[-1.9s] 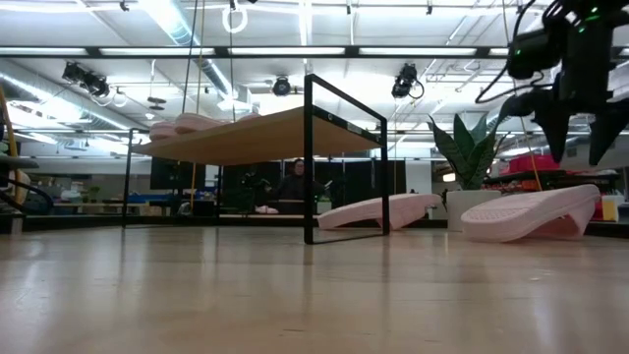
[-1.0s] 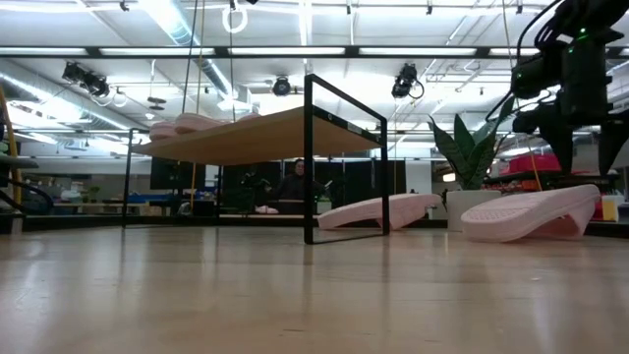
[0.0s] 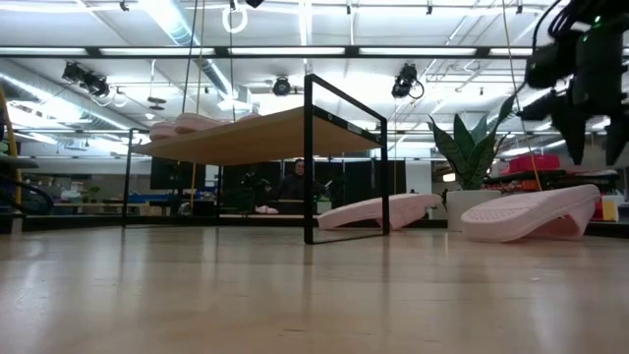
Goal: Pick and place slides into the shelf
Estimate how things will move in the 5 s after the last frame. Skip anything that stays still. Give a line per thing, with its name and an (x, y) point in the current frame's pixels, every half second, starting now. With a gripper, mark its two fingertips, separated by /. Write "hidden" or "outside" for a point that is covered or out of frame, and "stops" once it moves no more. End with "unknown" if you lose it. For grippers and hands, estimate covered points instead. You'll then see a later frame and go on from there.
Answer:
pink slide sandal: (533, 213) (533, 213) (533, 213) (533, 213) (533, 213) (533, 214) (531, 215) (530, 217) (533, 220) (532, 218) (524, 194)
robot's right gripper: (578, 164)/(611, 165) (579, 94)/(602, 107) (490, 59)/(498, 81) (540, 104)/(524, 116) (567, 147)/(526, 149) (562, 178)/(520, 170) (595, 202)/(544, 189) (563, 212)/(522, 194) (570, 236)/(527, 214) (552, 226)/(539, 219) (541, 196)/(532, 193)

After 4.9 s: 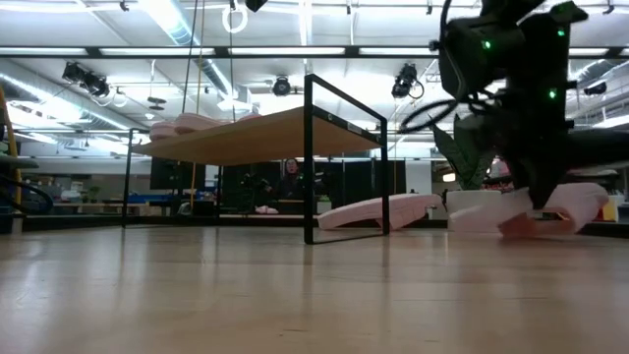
pink slide sandal: (530, 210) (503, 126) (470, 34) hidden hidden hidden (249, 22) (241, 57) (241, 66) (242, 75) (237, 83)
robot's left gripper: outside outside (318, 1)/outside outside outside outside outside outside stops
robot's right gripper: (538, 208)/(528, 203) (517, 110)/(516, 111) outside outside outside outside (284, 4)/(285, 12) (274, 37)/(276, 45) (274, 51)/(276, 58) (277, 52)/(278, 58) (275, 57)/(277, 63)

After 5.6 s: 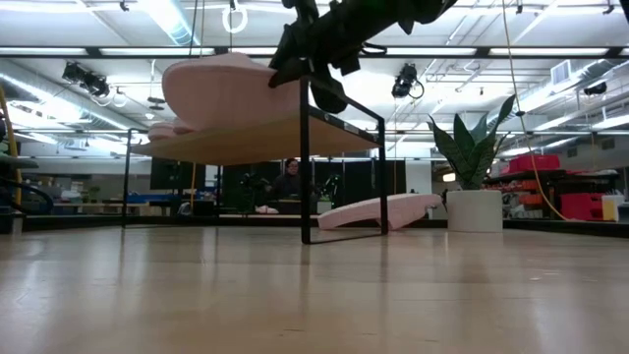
pink slide sandal: (230, 92) (225, 93) (225, 95) (232, 101) (237, 103) (239, 103) (240, 103) (241, 104) (253, 103) (256, 102) (248, 103)
robot's right gripper: (268, 73)/(270, 80) (263, 72)/(271, 93) (260, 74)/(269, 94) (264, 89)/(278, 109) (268, 93)/(282, 112) (273, 98)/(287, 115) (274, 100)/(289, 116) (278, 107)/(294, 120) (283, 101)/(304, 116) (284, 94)/(312, 115) (295, 85)/(323, 103)

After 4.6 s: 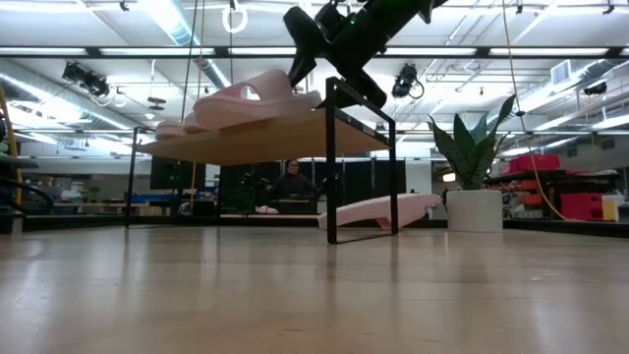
pink slide sandal: (255, 102) (247, 103) (247, 103) (248, 102) (248, 102) (239, 104) stops
robot's right gripper: (284, 91)/(313, 113) (297, 87)/(324, 104) (294, 68)/(313, 89) (304, 77)/(305, 78) (292, 91)/(292, 91) (283, 98)/(283, 98) (283, 98)/(283, 98) (282, 96)/(282, 97) (279, 92)/(282, 97) (285, 64)/(295, 80) (347, 10)/(353, 25)

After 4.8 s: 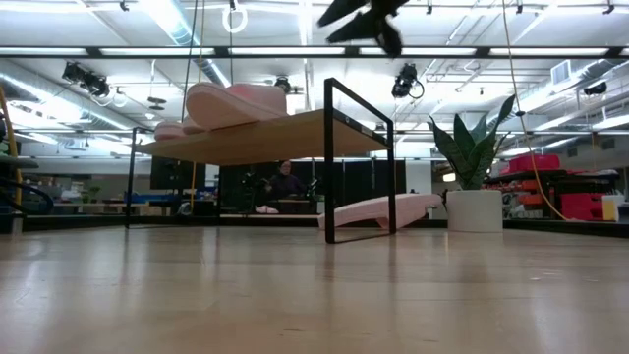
robot's left gripper: outside outside (316, 7)/outside (317, 6)/outside (312, 15)/(316, 8) (303, 27)/(307, 21) (303, 27)/(307, 21) (303, 27)/(307, 21) (300, 34)/(304, 28) stops
robot's right gripper: (318, 25)/(326, 41) (378, 11)/(384, 25) (391, 73)/(397, 83) (368, 69)/(371, 78) (361, 89)/(363, 96) (363, 123)/(366, 128) (370, 154)/(373, 158) (380, 158)/(378, 162) (374, 157)/(372, 161) (388, 171)/(385, 177) (398, 189)/(393, 191)

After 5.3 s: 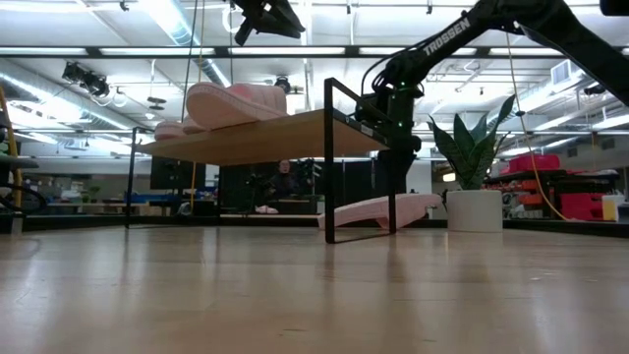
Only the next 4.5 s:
pink slide sandal: (381, 211) (381, 211) (385, 214) (380, 211) (372, 206) (366, 201) (366, 202) (368, 207) (374, 210) (380, 213)
robot's right gripper: (396, 189)/(391, 191) (397, 189)/(392, 194) (401, 205)/(395, 210) (398, 207)/(397, 208) (388, 197)/(388, 197) (380, 174)/(380, 174) (374, 176)/(374, 176) (385, 186)/(384, 188) (389, 188)/(387, 194) (399, 215)/(395, 217)

